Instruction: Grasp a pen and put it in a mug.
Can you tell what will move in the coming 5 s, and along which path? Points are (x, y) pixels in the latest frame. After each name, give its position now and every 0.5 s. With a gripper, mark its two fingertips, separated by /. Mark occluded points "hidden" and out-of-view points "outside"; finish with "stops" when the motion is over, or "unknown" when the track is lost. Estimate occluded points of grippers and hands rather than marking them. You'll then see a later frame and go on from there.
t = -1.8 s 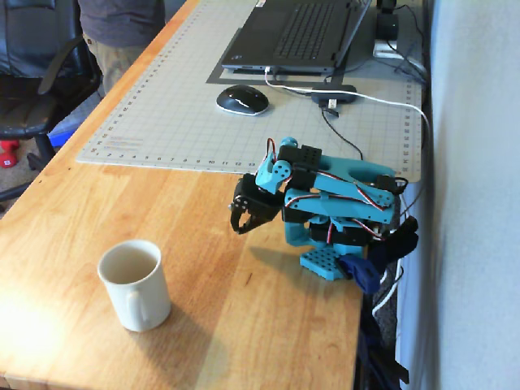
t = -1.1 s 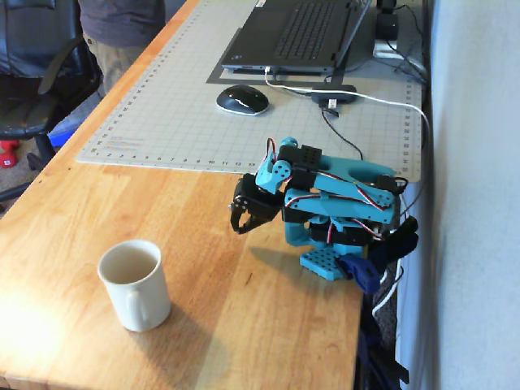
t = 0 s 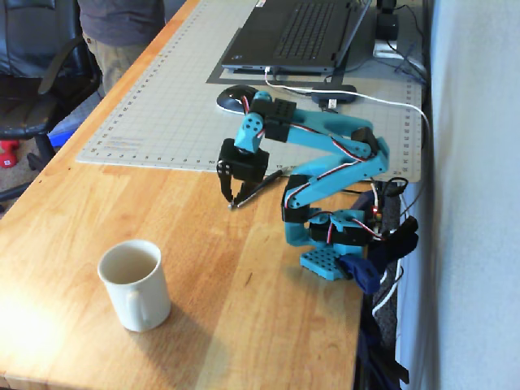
black pen: (259, 188) (259, 188) (259, 188) (259, 188) (259, 188) (259, 188) (259, 188) (258, 187) (256, 186) (248, 168) (234, 145)
gripper: (231, 206)/(231, 206) (231, 180)/(231, 180) (244, 161)/(244, 161) (258, 144)/(256, 142) (266, 157)/(256, 146) (264, 175)/(255, 167) (257, 181)/(248, 172) (261, 193)/(252, 186) (259, 193)/(253, 188) (257, 189)/(255, 187) (231, 150)/(229, 147)

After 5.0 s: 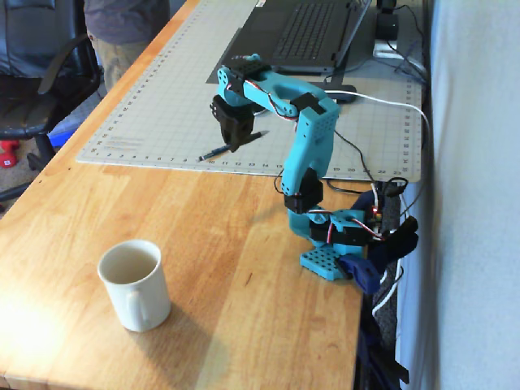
black pen: (234, 145) (184, 138) (113, 125) (97, 167) (101, 207) (115, 235) (120, 252) (121, 266) (122, 271) stops
gripper: (231, 150)/(229, 147) (180, 142)/(178, 138) (107, 128)/(107, 124) (82, 173)/(82, 169) (97, 211)/(97, 206) (112, 242)/(110, 237) (113, 249)/(105, 228) (117, 245)/(106, 222) (164, 224)/(150, 212) (212, 201)/(205, 196) (235, 222)/(228, 218)

